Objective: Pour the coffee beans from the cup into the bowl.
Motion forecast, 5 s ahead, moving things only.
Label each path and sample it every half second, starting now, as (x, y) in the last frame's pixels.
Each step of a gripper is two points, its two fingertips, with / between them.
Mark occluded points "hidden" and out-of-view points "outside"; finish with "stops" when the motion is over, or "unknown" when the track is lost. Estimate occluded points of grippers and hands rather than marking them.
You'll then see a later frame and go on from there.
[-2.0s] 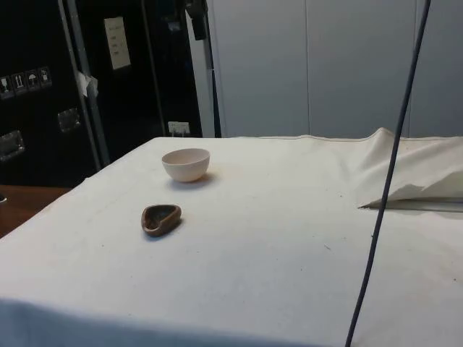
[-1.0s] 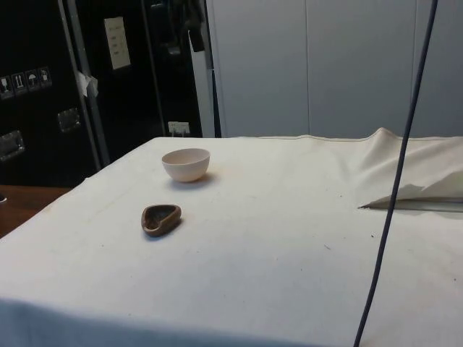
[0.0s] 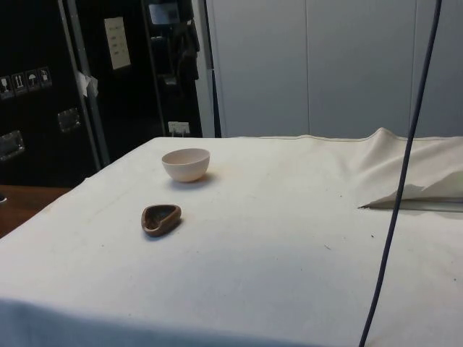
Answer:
black two-finger gripper: (171, 85)/(193, 79) (166, 106)/(186, 97) (161, 127)/(180, 116) (156, 147)/(173, 134) (152, 165)/(171, 152) (152, 189)/(171, 173) (154, 197)/(172, 183) (158, 205)/(174, 190) (160, 210)/(175, 194) (160, 213)/(174, 197) (161, 216)/(175, 200)

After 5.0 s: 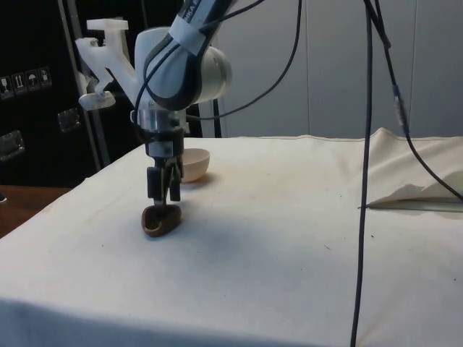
brown heart-shaped cup: (161, 220) (161, 220) (162, 219) (162, 218) (158, 209) (154, 191) (154, 172) (155, 154) (158, 136) (163, 122) (171, 113)
black two-finger gripper: (161, 216)/(175, 200) (158, 217)/(173, 201) (160, 215)/(167, 207) (161, 214)/(166, 209) (157, 203)/(162, 199) (152, 185)/(157, 181) (152, 166)/(157, 163) (154, 148)/(159, 145) (156, 131)/(161, 128) (162, 118)/(166, 115) (170, 109)/(173, 106)

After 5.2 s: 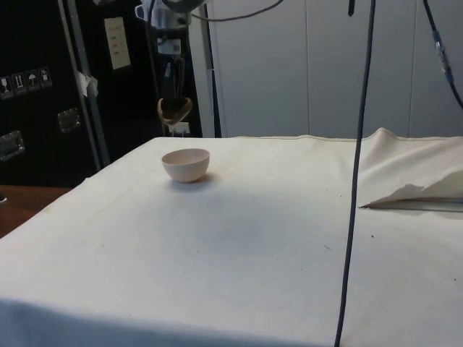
brown heart-shaped cup: (174, 110) (179, 106) (183, 104) (185, 102) (185, 101) (182, 102) (182, 103) (181, 104) stops
black two-finger gripper: (173, 106)/(176, 103) (178, 102)/(180, 99) (181, 100)/(183, 97) (184, 99)/(185, 96) (184, 98)/(185, 95) (181, 99)/(182, 95) (180, 100)/(181, 96) (180, 101)/(181, 97) stops

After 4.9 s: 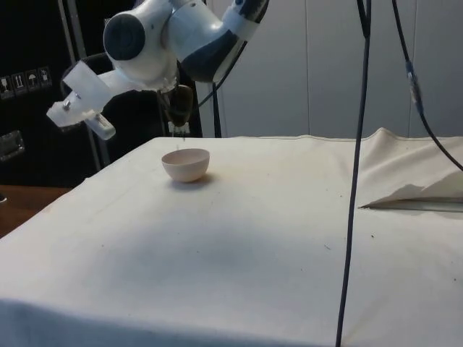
brown heart-shaped cup: (178, 105) (177, 107) (179, 109) (180, 112) (182, 114) (183, 115) hidden hidden (177, 102) (172, 100) (170, 109)
black two-finger gripper: (176, 101)/(179, 97) (176, 103)/(179, 98) (178, 105)/(180, 101) (180, 108)/(183, 103) (182, 110)/(186, 105) (183, 111)/(186, 107) (182, 111)/(186, 106) (181, 107)/(185, 103) (177, 98)/(180, 93) (172, 94)/(175, 89) (170, 103)/(173, 98)

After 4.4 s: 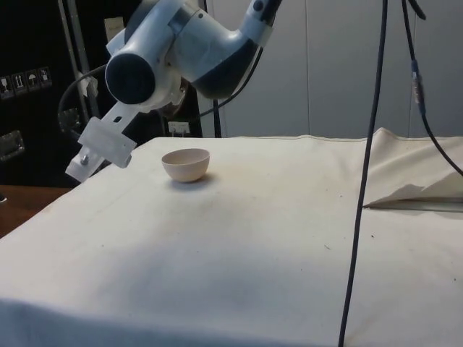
brown heart-shaped cup: (172, 98) (171, 107) (169, 117) (169, 127) (170, 135) (171, 143) (172, 151) (173, 158) (174, 162) (176, 167) (177, 171)
black two-finger gripper: (172, 93)/(175, 87) (170, 102)/(173, 97) (169, 111)/(171, 106) (169, 120)/(171, 115) (169, 128)/(172, 123) (170, 136)/(173, 131) (171, 143)/(175, 138) (172, 151)/(175, 146) (173, 156)/(176, 150) (174, 160)/(177, 155) (175, 165)/(178, 160)

